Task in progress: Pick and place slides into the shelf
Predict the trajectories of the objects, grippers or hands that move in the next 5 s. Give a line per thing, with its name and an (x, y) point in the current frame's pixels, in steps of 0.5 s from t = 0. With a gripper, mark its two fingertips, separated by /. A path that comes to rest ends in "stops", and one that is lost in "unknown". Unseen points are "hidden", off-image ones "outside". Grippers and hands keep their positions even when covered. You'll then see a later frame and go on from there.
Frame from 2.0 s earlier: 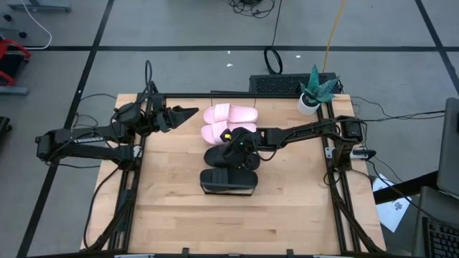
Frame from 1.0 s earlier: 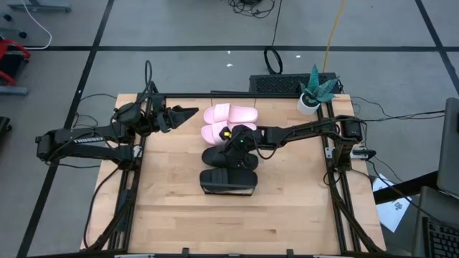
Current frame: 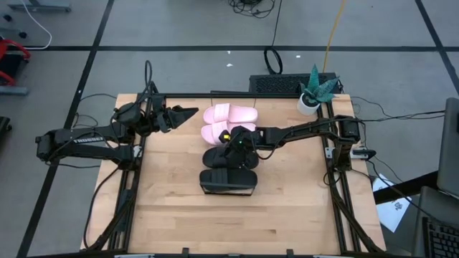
robot's left gripper: (198, 109)/(195, 112) (198, 109)/(195, 112) (198, 109)/(195, 112) (198, 109)/(195, 112) (198, 109)/(195, 112) (198, 109)/(195, 112) (199, 110)/(196, 113) (198, 110)/(195, 113) (198, 109)/(195, 112) (199, 112)/(195, 115) (201, 118)/(200, 121)
robot's right gripper: (220, 156)/(220, 156) (221, 157)/(220, 156) (221, 158)/(220, 156) (222, 160)/(218, 153) (222, 160)/(217, 152) (224, 157)/(220, 149) (225, 157)/(220, 148) (228, 154)/(223, 146) (233, 156)/(228, 147) (244, 153)/(242, 143) (251, 144)/(251, 143)

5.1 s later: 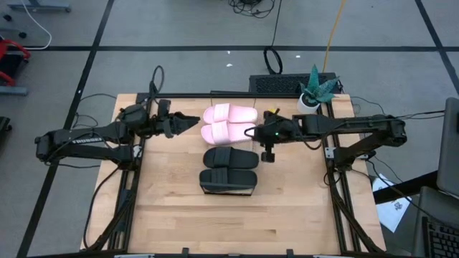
robot's left gripper: (200, 118)/(199, 121) (153, 118)/(151, 120) (153, 132)/(153, 132) (168, 137)/(167, 138) (177, 148)/(177, 148) (179, 148)/(179, 148) (179, 148)/(179, 148) (179, 146)/(179, 146) (180, 151)/(180, 152) stops
robot's right gripper: (251, 140)/(251, 139) (283, 120)/(283, 120) (287, 145)/(287, 145) (298, 139)/(298, 139) (291, 142)/(291, 142) (290, 145)/(290, 145) (296, 143)/(296, 143) (290, 148)/(290, 148) (289, 152)/(289, 152) stops

